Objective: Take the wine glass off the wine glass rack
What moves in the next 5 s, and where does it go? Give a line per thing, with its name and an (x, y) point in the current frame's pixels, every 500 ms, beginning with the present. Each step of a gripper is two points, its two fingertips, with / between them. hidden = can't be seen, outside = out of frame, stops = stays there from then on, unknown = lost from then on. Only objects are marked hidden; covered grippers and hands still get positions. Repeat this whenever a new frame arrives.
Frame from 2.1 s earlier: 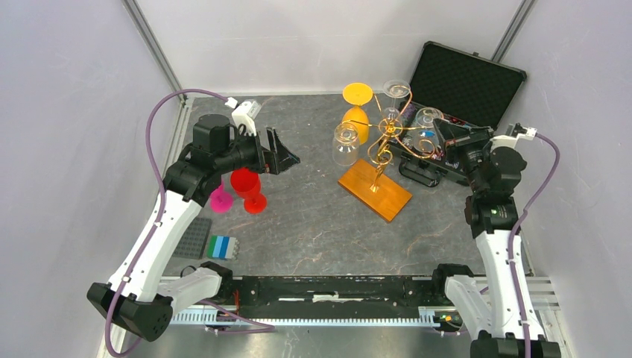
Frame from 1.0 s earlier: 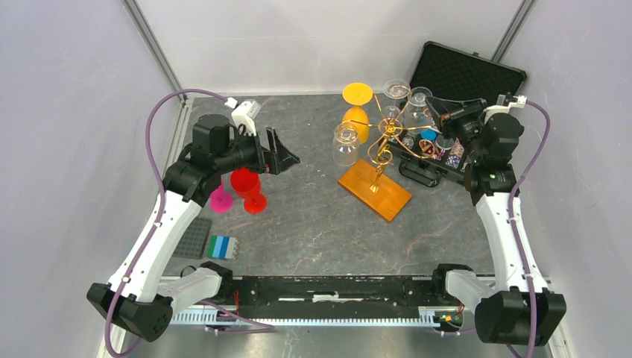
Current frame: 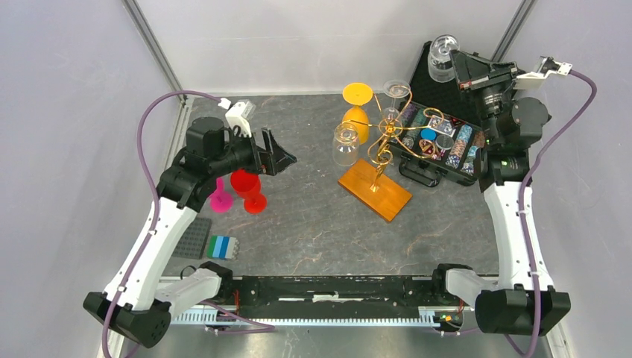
short-stemmed textured clear glass: (442, 58) (380, 80) (336, 102) (314, 117) (303, 128) (303, 133) (298, 135) (295, 133) (282, 134) (271, 167) (285, 197)
robot's left gripper: (273, 155)/(295, 158) (283, 147)/(301, 149) (297, 127)/(298, 123) (294, 113)/(282, 109) (278, 123)/(271, 122) (281, 132)/(278, 132) (280, 133)/(280, 133) (281, 134)/(281, 134) (274, 133)/(274, 133) (273, 171)/(273, 171) (292, 198)/(292, 198)
robot's right gripper: (454, 51)/(454, 51) (394, 72)/(394, 72) (347, 106)/(347, 106) (329, 115)/(329, 115) (337, 122)/(337, 122) (337, 122)/(337, 122) (332, 123)/(332, 123) (330, 122)/(319, 125) (337, 117)/(339, 120) (347, 129)/(357, 122) (386, 133)/(404, 127)

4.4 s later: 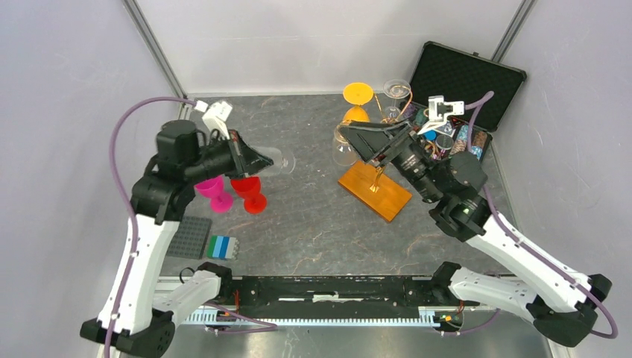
short-stemmed textured clear glass: (269, 161) (284, 197) stops
robot's left gripper: (272, 161)/(272, 161) (291, 196)/(291, 196) (296, 196)/(296, 196) (290, 192)/(297, 193) (284, 169)/(306, 172) (266, 152)/(292, 153) (266, 152)/(292, 153) (262, 152)/(289, 153) stops
robot's right gripper: (341, 126)/(351, 122) (386, 133)/(402, 127) (378, 137)/(401, 131) (382, 128)/(409, 123) (386, 64)/(422, 63) (411, 77)/(429, 82) (397, 83)/(411, 89) (398, 79)/(407, 87) (399, 79)/(405, 88) (397, 86)/(399, 89) (400, 85)/(400, 85)

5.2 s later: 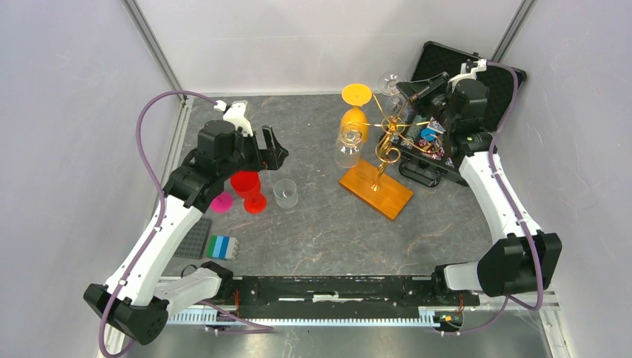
long-stemmed clear wine glass: (391, 97) (398, 95) (403, 96) (397, 101) (380, 92) (371, 70) (351, 56) (330, 67) (333, 83) (329, 101) (325, 114)
robot's left gripper: (259, 152)/(286, 152) (258, 152)/(285, 151) (258, 151)/(284, 151) (258, 151)/(284, 151) (256, 151)/(283, 151) (258, 152)/(284, 151) (278, 149)/(296, 147) (301, 121)/(301, 121) (293, 103)/(295, 98) (298, 97)/(295, 95) (295, 109)/(289, 108)
robot's right gripper: (401, 85)/(401, 85) (407, 83)/(407, 83) (413, 83)/(413, 83) (406, 89)/(406, 89) (389, 85)/(389, 85) (386, 61)/(386, 61) (362, 54)/(362, 54) (361, 62)/(361, 62) (364, 88)/(364, 88) (365, 103)/(365, 103) (373, 115)/(373, 115)

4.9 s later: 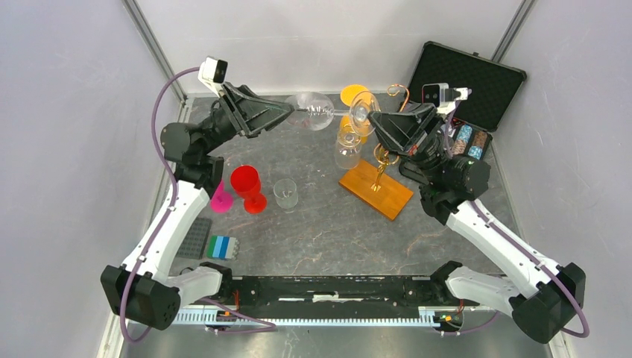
long-stemmed clear wine glass: (326, 112) (324, 121) (324, 126) (318, 131) (318, 130) (318, 129) (318, 127) (315, 125) (294, 112) (274, 147) (305, 186)
robot's left gripper: (296, 106)/(290, 105) (287, 115)/(281, 115) (290, 125)/(286, 125) (289, 134)/(287, 135) (289, 136)/(287, 137) (294, 132)/(291, 134) (293, 133)/(293, 133) (293, 128)/(293, 128) (272, 118)/(272, 118) (266, 152)/(266, 152) (306, 194)/(306, 194)
robot's right gripper: (370, 111)/(370, 111) (380, 122)/(380, 122) (379, 122)/(379, 122) (374, 123)/(374, 123) (374, 123)/(374, 123) (375, 122)/(375, 122) (372, 119)/(372, 119) (368, 116)/(356, 122) (361, 110)/(352, 119) (353, 120)/(361, 119) (374, 129)/(387, 123)

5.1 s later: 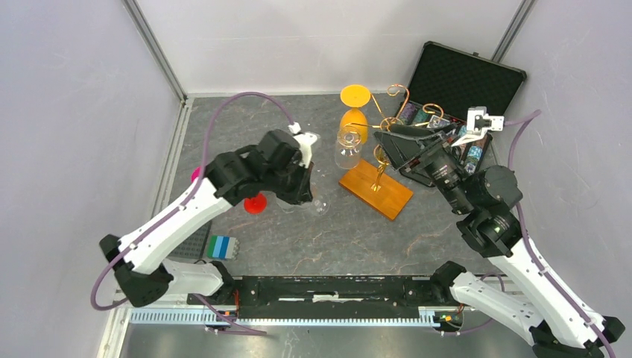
robot's left gripper: (311, 198)/(311, 198) (319, 207)/(319, 207) (318, 207)/(324, 210) (311, 194)/(323, 199) (298, 150)/(319, 152) (302, 124)/(322, 120) (301, 126)/(321, 122) (294, 125)/(315, 120) (292, 128)/(312, 123) stops
robot's right gripper: (377, 129)/(391, 123) (386, 130)/(401, 126) (387, 130)/(403, 127) (382, 134)/(399, 131) (366, 133)/(381, 133) (359, 105)/(374, 110) (363, 98)/(374, 105) (363, 89)/(370, 95) (366, 85)/(369, 89) stops

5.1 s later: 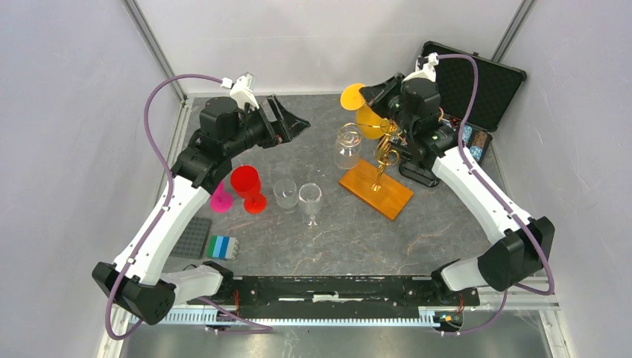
orange wine glass: (364, 112) (367, 110) (364, 112) (342, 112) (346, 105) (347, 109) (349, 113) (349, 116) (335, 116) (304, 167) (333, 216)
robot's left gripper: (288, 129)/(308, 123) (288, 130)/(308, 125) (289, 128)/(310, 123) (288, 125)/(306, 119) (308, 108)/(309, 97) (319, 109)/(310, 102) (321, 115)/(321, 115) (321, 115)/(321, 115) (310, 112)/(310, 112) (292, 174)/(292, 174) (330, 219)/(330, 219)
robot's right gripper: (365, 89)/(365, 89) (376, 82)/(376, 82) (371, 92)/(371, 92) (359, 93)/(359, 93) (381, 89)/(381, 89) (394, 95)/(394, 95) (399, 98)/(399, 98) (398, 100)/(389, 102) (390, 101)/(378, 107) (390, 108)/(395, 109) (381, 125)/(396, 124)

